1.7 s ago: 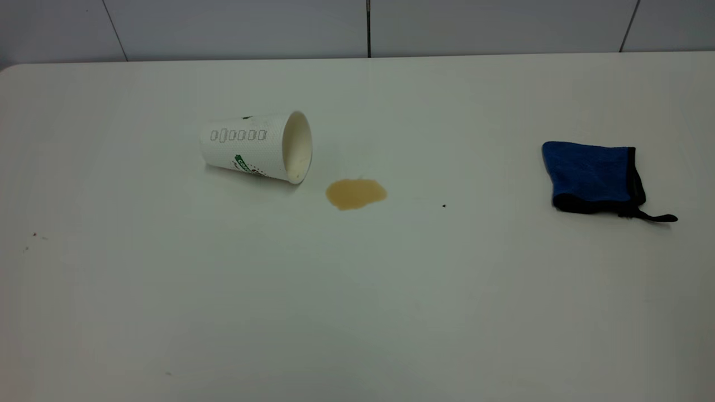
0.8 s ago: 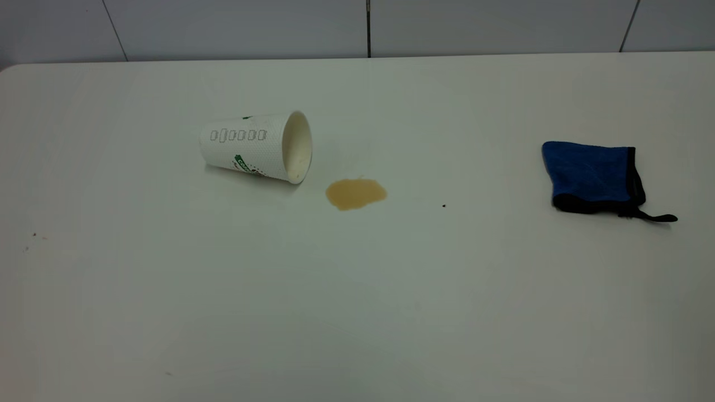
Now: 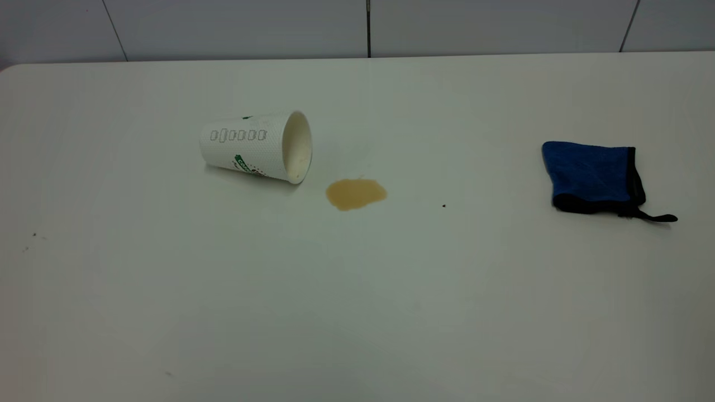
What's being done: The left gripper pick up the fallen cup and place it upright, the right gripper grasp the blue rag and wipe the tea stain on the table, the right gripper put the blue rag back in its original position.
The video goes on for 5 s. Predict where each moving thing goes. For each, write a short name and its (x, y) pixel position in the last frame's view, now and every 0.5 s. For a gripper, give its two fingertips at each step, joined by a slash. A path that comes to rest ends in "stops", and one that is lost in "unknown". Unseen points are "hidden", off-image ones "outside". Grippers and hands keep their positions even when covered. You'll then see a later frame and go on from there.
white paper cup: (258, 146) (258, 146) (258, 146) (258, 146) (258, 146) (258, 146) (253, 138) (245, 128) (240, 104) (239, 72) (250, 92)
robot's left gripper: outside outside outside outside outside/(238, 13) (274, 17)/(324, 57) (285, 65)/(323, 103) (279, 67)/(300, 94) (258, 26)/(259, 27) outside (234, 16)/(236, 17)

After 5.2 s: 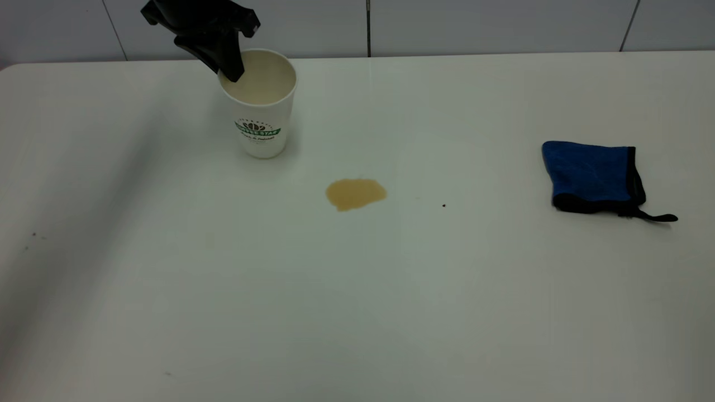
robot's left gripper: (241, 14)/(245, 15) (223, 13)/(259, 19) outside outside outside outside outside outside stops

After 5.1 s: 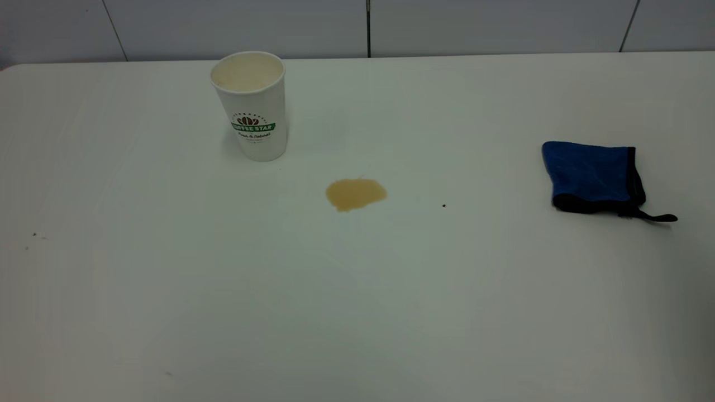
blue rag with black trim: (595, 179) (595, 179) (595, 179) (595, 179) (595, 179) (589, 175) (483, 185) (389, 191) (386, 183) (394, 173) (406, 164)
robot's right gripper: outside outside (670, 43)/outside (614, 114)/(665, 109) (595, 132)/(641, 127) (609, 134)/(615, 133) (502, 139)/(506, 138) (396, 129)/(400, 127) (401, 133)/(405, 132) (327, 152)/(331, 151) (438, 111)/(442, 110)

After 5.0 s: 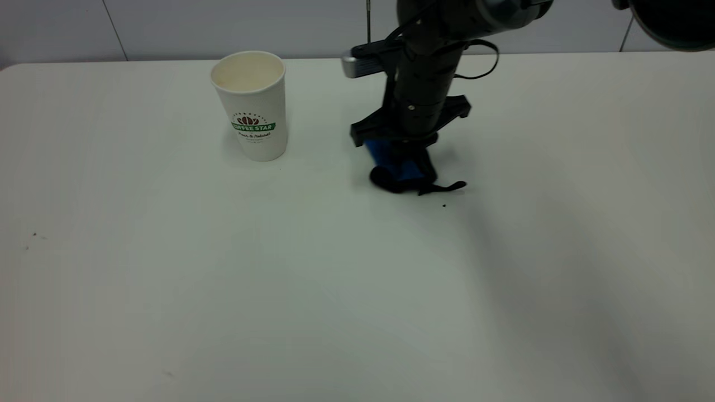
blue rag with black trim: (401, 164) (468, 160) (535, 155) (573, 153) stops
robot's right gripper: (427, 113)/(430, 112) (561, 110)/(565, 109) (585, 113)/(617, 108) outside outside outside outside outside outside outside outside

